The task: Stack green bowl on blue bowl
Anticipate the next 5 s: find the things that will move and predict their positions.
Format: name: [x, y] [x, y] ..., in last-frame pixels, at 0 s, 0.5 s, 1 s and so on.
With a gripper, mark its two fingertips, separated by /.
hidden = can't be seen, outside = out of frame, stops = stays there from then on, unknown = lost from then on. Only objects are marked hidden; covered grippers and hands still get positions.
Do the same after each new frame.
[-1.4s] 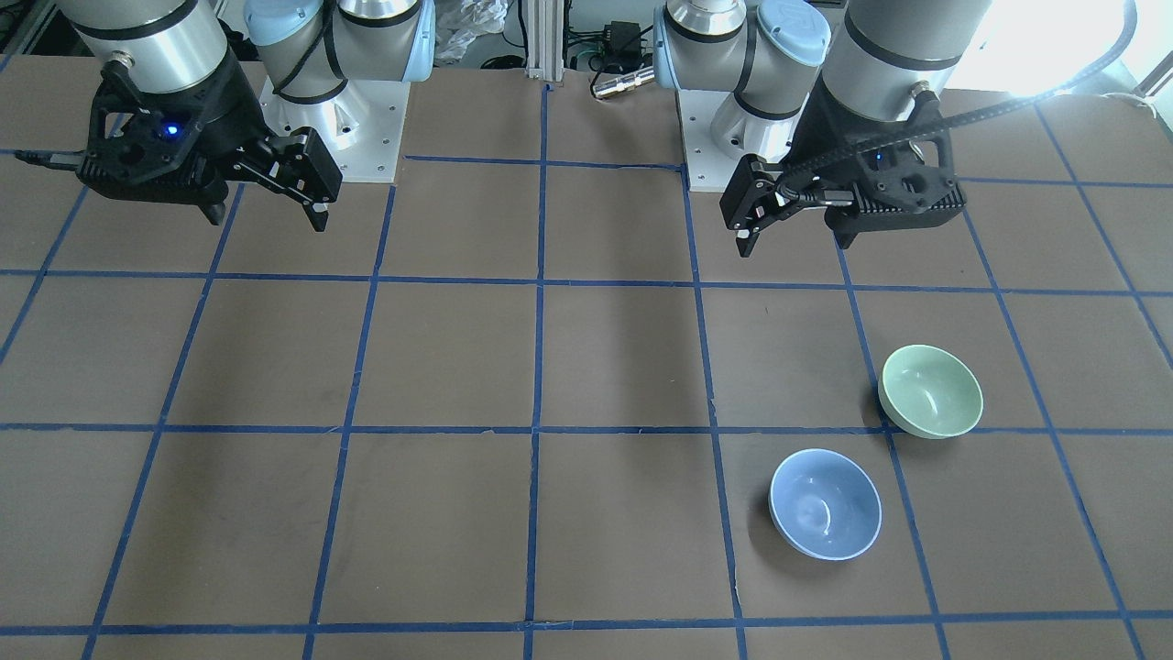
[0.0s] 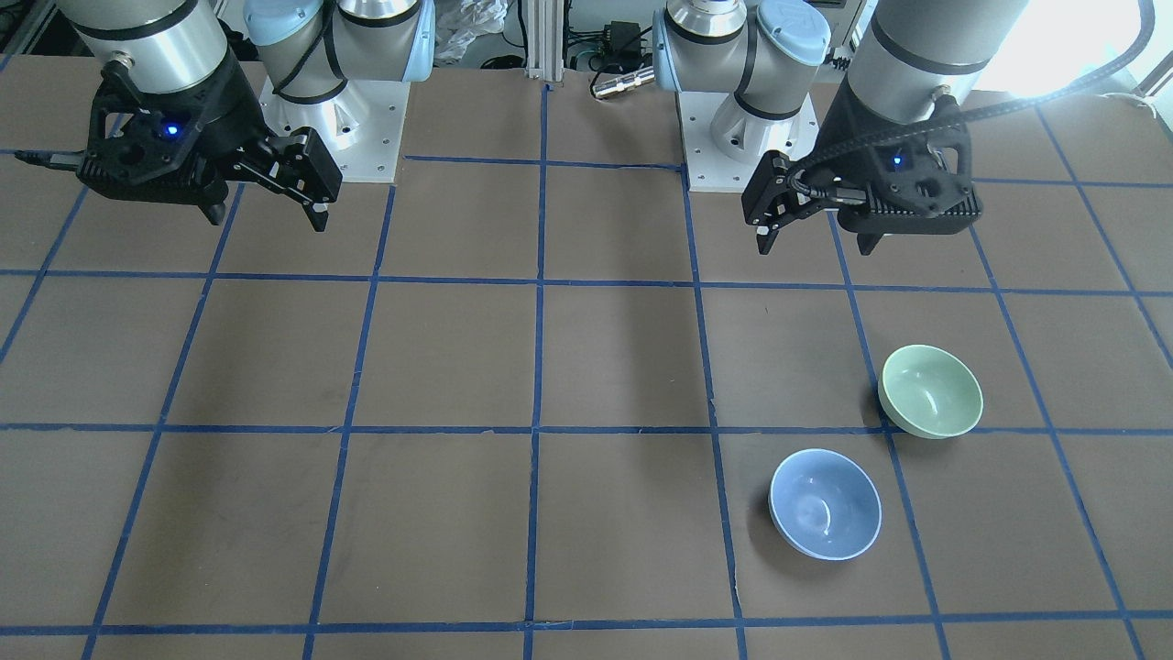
green bowl: [931, 391] [931, 391] [931, 391] [931, 391] [931, 391] [931, 391] [918, 403] [901, 420] [883, 436] [878, 465] [861, 479]
robot's left gripper: [867, 252]/[777, 251] [954, 277]/[872, 274] [1025, 309]/[957, 307] [1036, 360]/[973, 359] [1015, 384]/[957, 381] [984, 390]/[951, 388] [966, 391]/[964, 391] [981, 398]/[978, 398] [928, 434]/[926, 433] [922, 475]/[920, 475] [891, 486]/[888, 486]

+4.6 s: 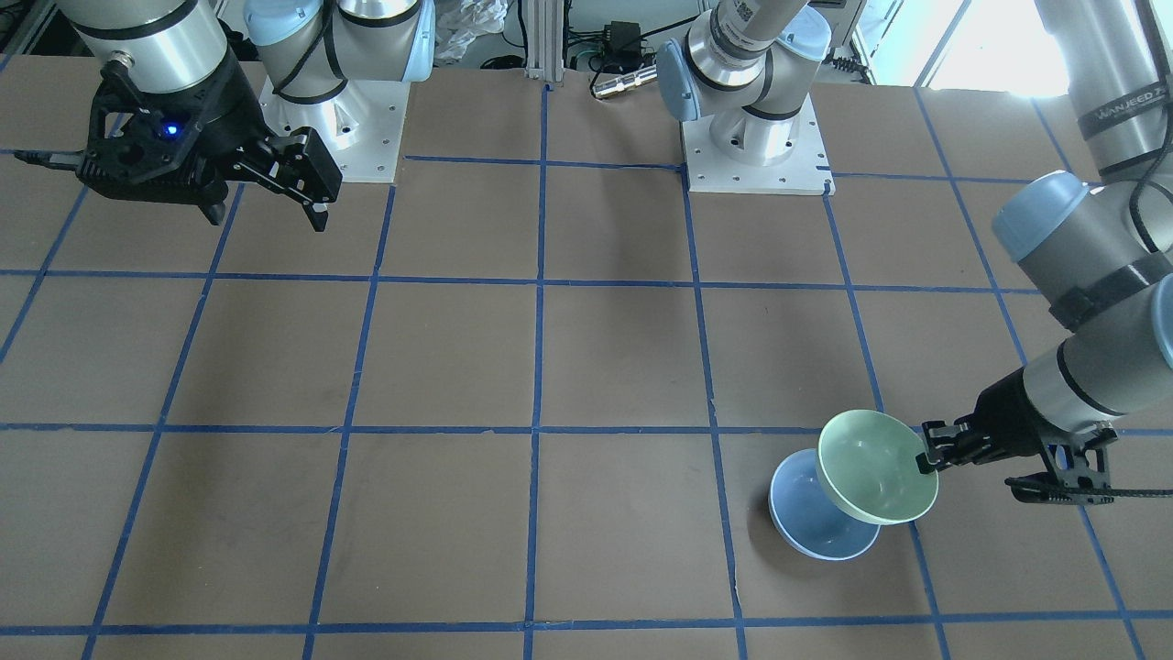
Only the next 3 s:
green bowl: [878, 467] [859, 480] [841, 493] [832, 499] stops
robot's left gripper: [920, 477]/[918, 477] [889, 487]/[886, 487] [884, 492]/[880, 492] [896, 490]/[866, 489] [939, 457]/[867, 453] [908, 338]/[818, 330] [875, 263]/[783, 255]

